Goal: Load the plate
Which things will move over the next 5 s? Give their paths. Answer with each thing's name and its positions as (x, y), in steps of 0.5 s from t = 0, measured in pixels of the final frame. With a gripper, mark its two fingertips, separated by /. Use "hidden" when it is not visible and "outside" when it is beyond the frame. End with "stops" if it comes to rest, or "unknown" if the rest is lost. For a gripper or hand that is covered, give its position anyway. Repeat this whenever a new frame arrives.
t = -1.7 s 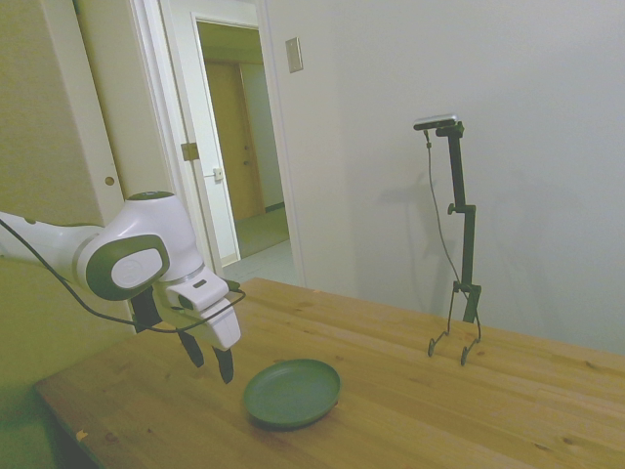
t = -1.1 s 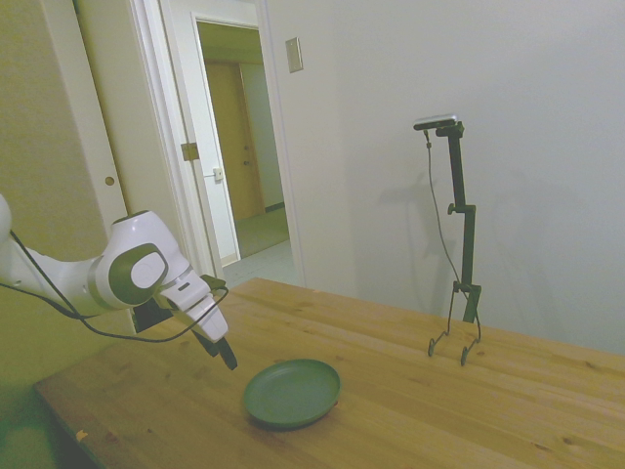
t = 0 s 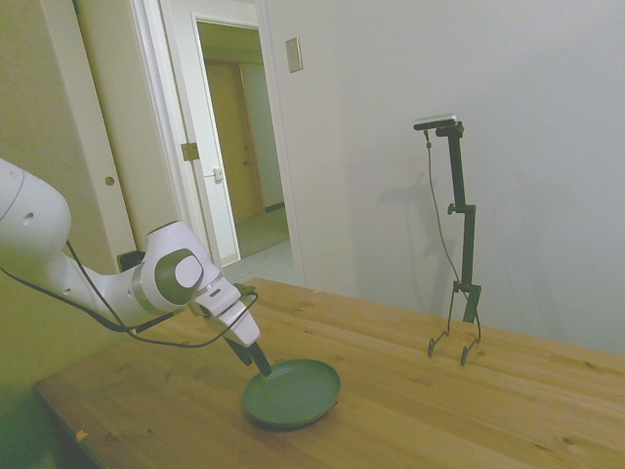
green plate: (292, 394) (292, 394) (292, 394) (291, 394) (290, 395) (283, 382) (278, 359) (274, 329) (295, 303) (343, 286) (376, 271)
gripper: (266, 369)/(249, 359) (270, 382)/(252, 373) (268, 383)/(253, 373) (267, 378)/(259, 373) (265, 368)/(265, 368) (264, 353)/(264, 353) (261, 317)/(261, 317) (260, 284)/(260, 284) (270, 264)/(270, 264) (331, 241)/(331, 241) (353, 226)/(353, 226)

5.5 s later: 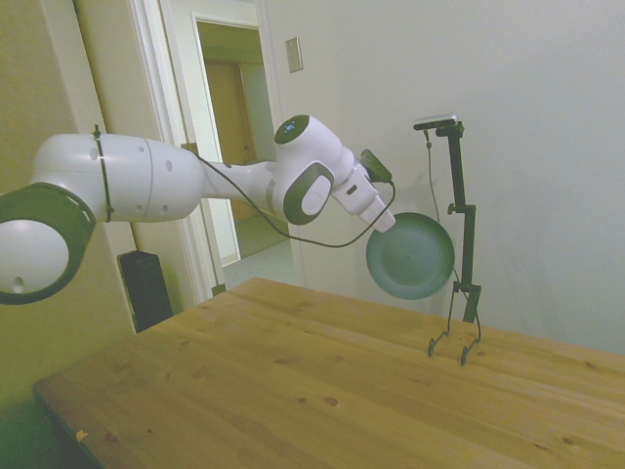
green plate: (410, 256) (444, 243) (459, 246) (463, 249) (463, 251) (465, 262) (467, 277) (463, 289) (462, 297) (466, 300) (468, 303)
gripper: (387, 218)/(387, 218) (421, 205)/(421, 205) (434, 207)/(434, 207) (436, 209)/(436, 209) (434, 213)/(434, 213) (440, 225)/(440, 225) (439, 244)/(439, 244) (433, 252)/(433, 252) (430, 258)/(430, 258) (435, 263)/(435, 263) (437, 266)/(437, 266)

